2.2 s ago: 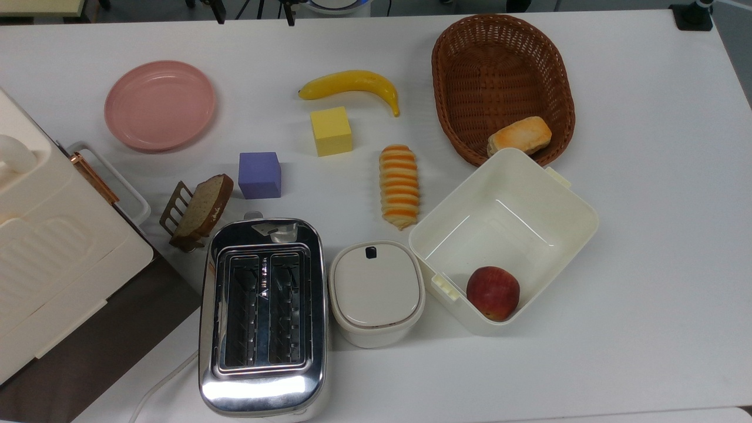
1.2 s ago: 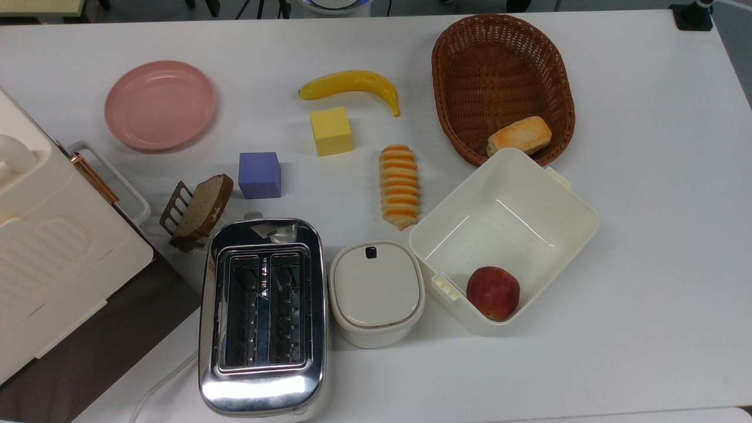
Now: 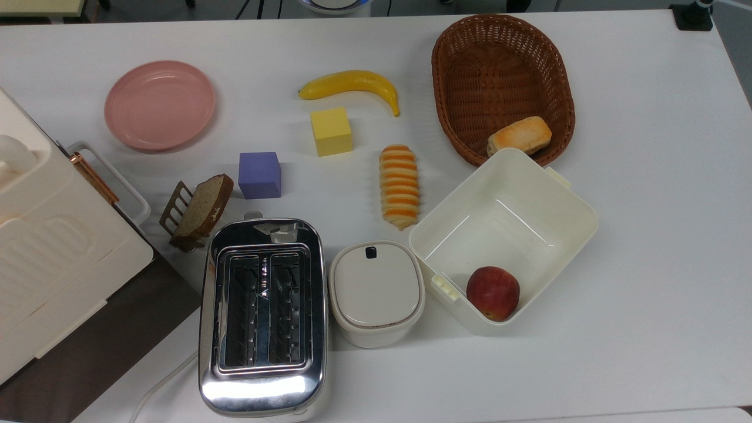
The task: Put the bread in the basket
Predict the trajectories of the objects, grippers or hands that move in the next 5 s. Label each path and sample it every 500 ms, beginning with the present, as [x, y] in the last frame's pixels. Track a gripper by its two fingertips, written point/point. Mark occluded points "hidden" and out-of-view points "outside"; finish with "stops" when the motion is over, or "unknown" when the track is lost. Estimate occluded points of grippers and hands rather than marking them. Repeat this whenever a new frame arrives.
black two-finger gripper: outside outside outside [264, 46]/[334, 46] [316, 120]/[381, 125] [342, 146]/[403, 154] [358, 150]/[415, 155] [361, 154]/[417, 159] [361, 154]/[416, 159] [356, 155]/[412, 160] [355, 155]/[410, 160]

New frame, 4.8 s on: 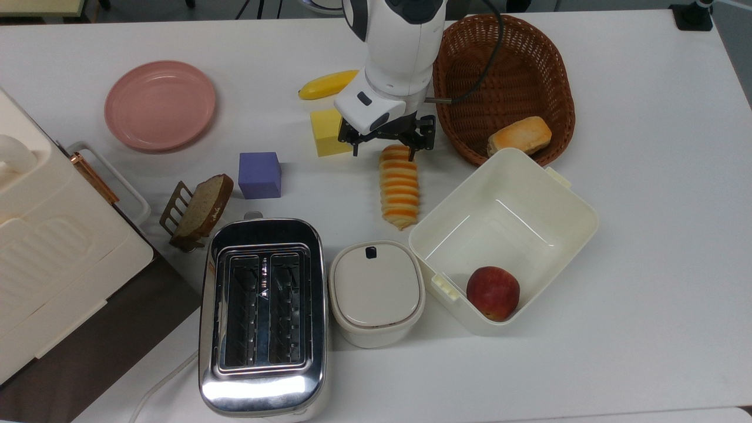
long ridged bread roll: [399, 187] [399, 187] [399, 187] [399, 188] [398, 194] [392, 199] [388, 201] [373, 175] [367, 138] [421, 101] [465, 50]
black two-finger gripper: [355, 155]/[410, 160] [355, 155]/[410, 160] [359, 153]/[414, 157] [360, 163]/[412, 167] [358, 169]/[409, 174] [361, 178]/[402, 180] [371, 181]/[398, 183] [361, 153]/[387, 155] [354, 115]/[382, 116] [404, 81]/[433, 78] [445, 35]/[475, 25]

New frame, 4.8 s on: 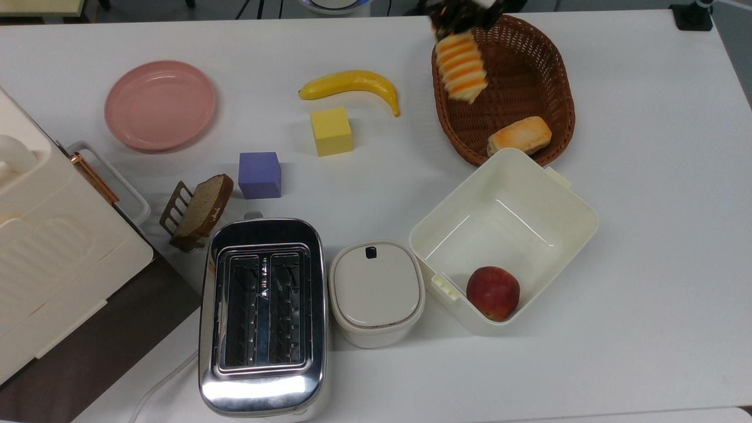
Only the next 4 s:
long ridged bread roll: [458, 58] [480, 34] [475, 42] [491, 54] [502, 61] stops
black two-finger gripper: [438, 40]/[469, 32] [459, 23]/[487, 10] [457, 29]/[483, 17] [448, 32]/[484, 19] [406, 37]/[456, 31] [335, 34]/[397, 33] [308, 14]/[375, 0] stops

